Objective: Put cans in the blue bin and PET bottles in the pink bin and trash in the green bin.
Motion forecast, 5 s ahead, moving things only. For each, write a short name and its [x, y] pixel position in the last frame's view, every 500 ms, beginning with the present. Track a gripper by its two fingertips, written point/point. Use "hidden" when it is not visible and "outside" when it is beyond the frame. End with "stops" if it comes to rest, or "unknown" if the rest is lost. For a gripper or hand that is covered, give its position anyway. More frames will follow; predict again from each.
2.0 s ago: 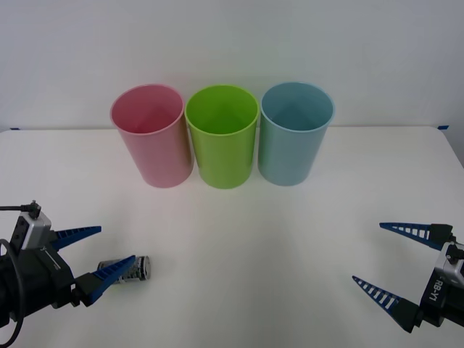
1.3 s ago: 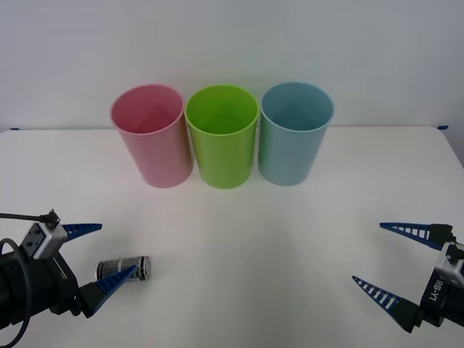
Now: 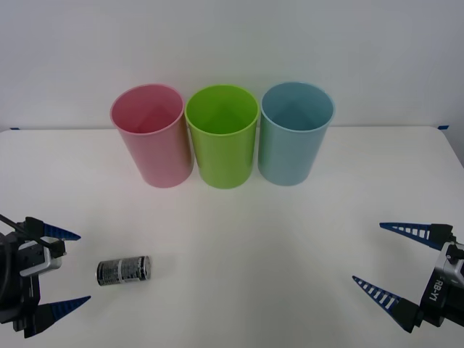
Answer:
robot's left gripper: [87, 295]/[78, 241] [82, 305]/[76, 249] [114, 295]/[108, 245] [117, 278]/[111, 232] [114, 282]/[108, 236] [119, 288]/[114, 243] [121, 293]/[116, 248] [124, 300]/[120, 255] [135, 294]/[131, 250] [133, 293]/[131, 249] [131, 282]/[130, 262]

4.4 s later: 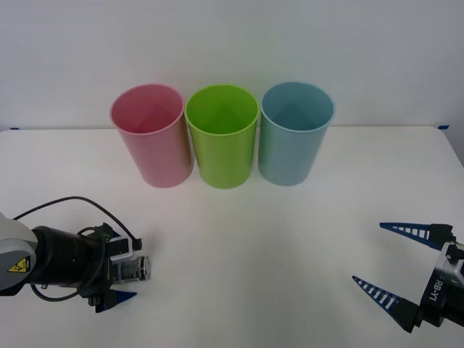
black drink can: [123, 270] [124, 270] [128, 266] [137, 266] [149, 264] [157, 257] [161, 240] [164, 221] [180, 169] [222, 99] [268, 42]
robot's left gripper: [134, 293]/[131, 249] [131, 286]/[130, 258] [131, 272]/[131, 268] [139, 271]/[139, 268] [165, 266]/[165, 263] [171, 260]/[170, 256] [170, 243]/[169, 239] [178, 225]/[177, 222] [195, 174]/[194, 170] [240, 102]/[238, 100] [288, 37]/[285, 36]

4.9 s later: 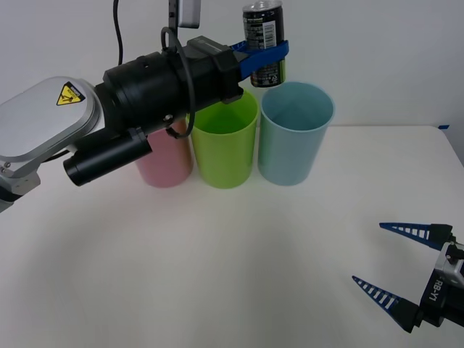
black drink can: [265, 43] [291, 30] [300, 30] [296, 47] [292, 67] [296, 75] [294, 77] [297, 89] hidden hidden hidden
robot's left gripper: [282, 44]/[279, 43] [311, 25]/[308, 25] [314, 29]/[311, 28] [308, 46]/[305, 45] [303, 68]/[300, 67] [306, 77]/[303, 75] [304, 79]/[302, 77] [316, 81]/[298, 74] [330, 80]/[292, 68] [335, 70]/[295, 59] [340, 30]/[300, 22]

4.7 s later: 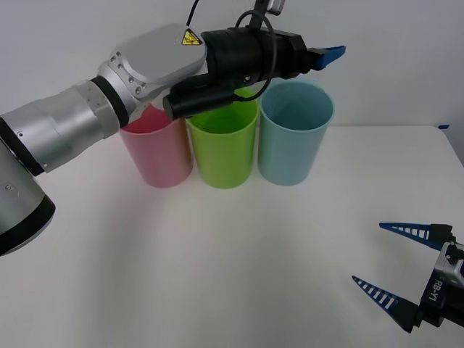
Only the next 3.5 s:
robot's left gripper: [343, 49]/[302, 39] [321, 21]/[285, 13] [252, 38]/[229, 24] [169, 85]/[155, 55] [113, 163]/[98, 120] [112, 234]/[93, 193] [123, 278]/[97, 241] [118, 298]/[91, 261]

